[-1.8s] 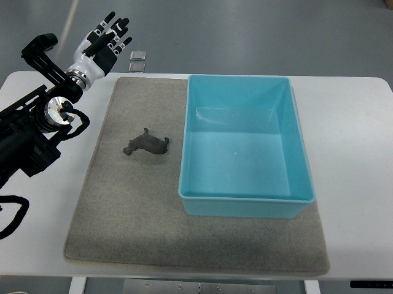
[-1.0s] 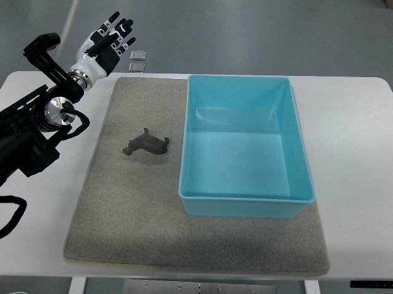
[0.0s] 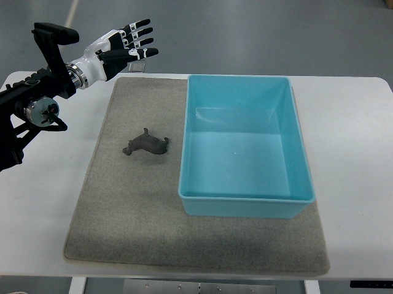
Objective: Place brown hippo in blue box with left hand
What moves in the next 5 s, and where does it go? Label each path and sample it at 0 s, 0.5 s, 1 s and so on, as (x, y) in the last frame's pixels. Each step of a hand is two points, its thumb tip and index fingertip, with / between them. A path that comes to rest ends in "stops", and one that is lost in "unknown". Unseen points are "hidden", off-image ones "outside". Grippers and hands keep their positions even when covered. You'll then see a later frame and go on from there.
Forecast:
black and white robot hand: (157, 51)/(149, 21) (152, 86)/(156, 49) (146, 119)/(161, 77) (133, 140)/(161, 101) (127, 143)/(159, 109) (133, 151)/(167, 118) (132, 155)/(168, 125) (136, 155)/(169, 127) (140, 150)/(166, 132) (142, 146)/(158, 137) (141, 140)/(156, 132)

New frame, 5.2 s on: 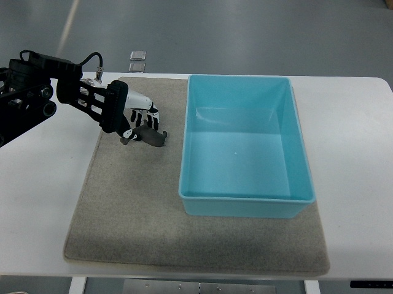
brown toy hippo: (146, 135) (149, 106) (168, 84) (198, 92) (223, 105) (232, 124) (229, 153) stops
black and white robot hand: (141, 138)/(156, 130) (144, 109)/(160, 99) (162, 89)/(179, 77) (191, 97)/(209, 84) (216, 111)/(235, 98) (225, 122)/(247, 107) (219, 119)/(246, 96) (194, 94)/(212, 62) (166, 70)/(173, 18) (153, 52)/(140, 11) (151, 43)/(130, 18)

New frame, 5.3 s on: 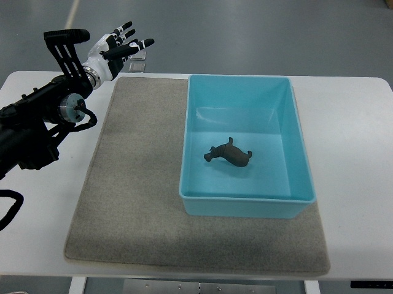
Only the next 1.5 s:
black and white robot hand: (154, 41)/(131, 23) (149, 32)/(133, 20) (147, 28)/(134, 16) (147, 26)/(133, 13)

